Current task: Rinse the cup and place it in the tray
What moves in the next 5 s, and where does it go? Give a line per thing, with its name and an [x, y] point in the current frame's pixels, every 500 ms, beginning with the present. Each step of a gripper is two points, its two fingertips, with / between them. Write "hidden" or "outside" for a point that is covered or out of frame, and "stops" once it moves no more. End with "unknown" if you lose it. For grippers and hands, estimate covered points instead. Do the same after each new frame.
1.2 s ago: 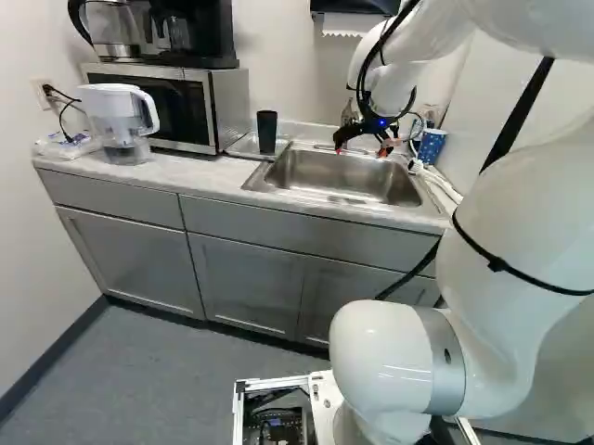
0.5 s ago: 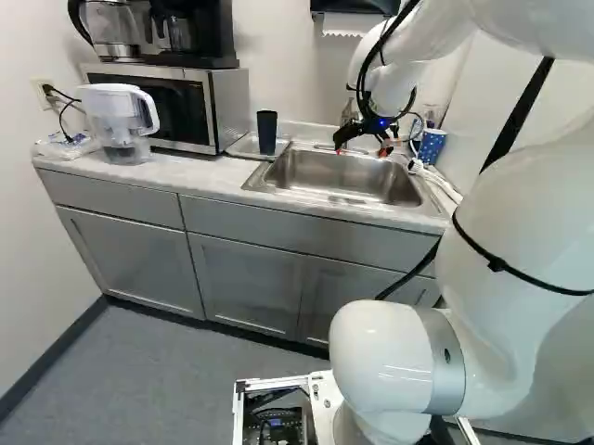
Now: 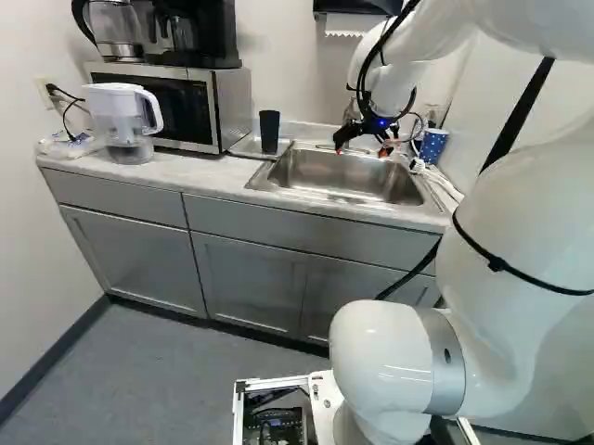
black gripper with orange fingertips: [338, 153]/[381, 156] [338, 153]/[381, 156] [338, 153]/[381, 156] [338, 153]/[381, 156] [338, 154]/[381, 156] [338, 154]/[381, 156] [338, 154]/[381, 156] [336, 156]/[378, 159] [332, 162]/[374, 166] [327, 168]/[369, 172] [321, 176]/[361, 181]

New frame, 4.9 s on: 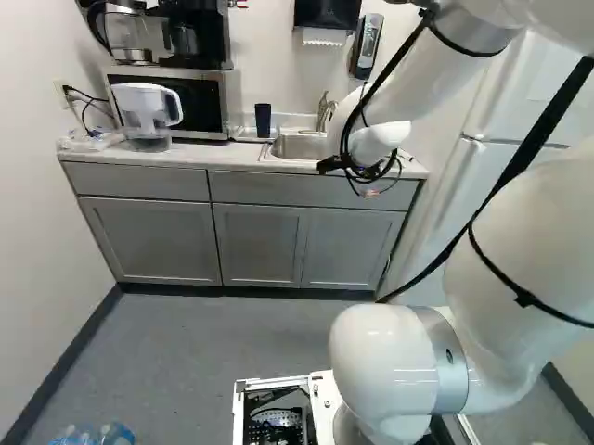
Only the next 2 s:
black gripper with orange fingertips: [322, 174]/[363, 179] [315, 184]/[355, 189] [309, 192]/[351, 197] [306, 198]/[348, 204] [304, 202]/[346, 208]

